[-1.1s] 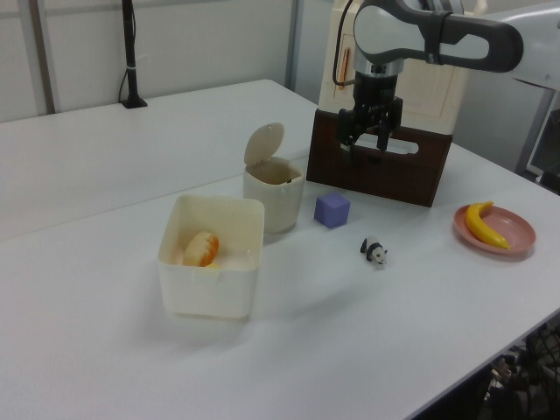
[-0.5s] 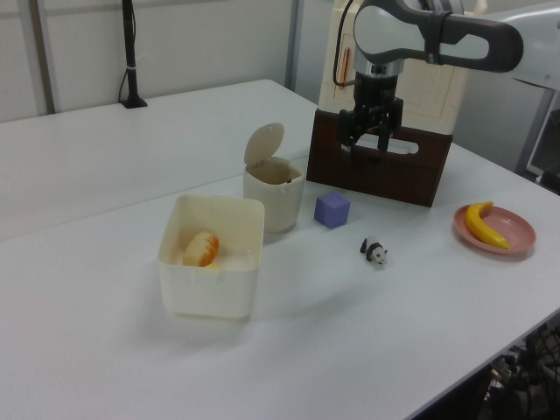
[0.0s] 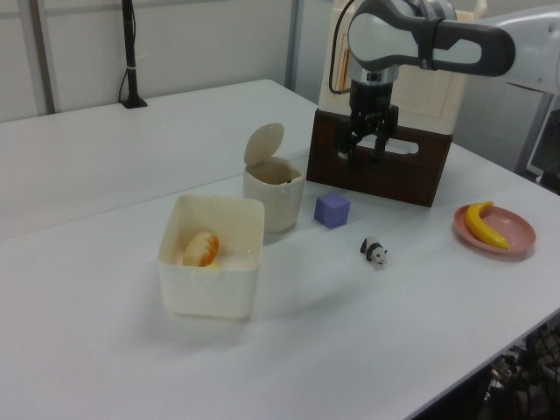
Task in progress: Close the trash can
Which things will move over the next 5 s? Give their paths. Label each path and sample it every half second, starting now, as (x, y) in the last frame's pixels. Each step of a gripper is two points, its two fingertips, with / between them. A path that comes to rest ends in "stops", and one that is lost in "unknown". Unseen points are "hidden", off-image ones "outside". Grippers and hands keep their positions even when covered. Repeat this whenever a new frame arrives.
cream trash can with hinged lid: (273, 186) (273, 186) (273, 186) (273, 186) (273, 186) (273, 186) (273, 186) (273, 187) (274, 194) stops
gripper: (378, 156)/(347, 168) (378, 167)/(347, 179) (395, 186)/(365, 196) (384, 212)/(352, 220) (364, 195)/(337, 200) (313, 129)/(302, 130) (278, 102)/(278, 102) (261, 127)/(261, 127) (267, 157)/(267, 157) (268, 168)/(268, 168) (272, 166)/(272, 167)

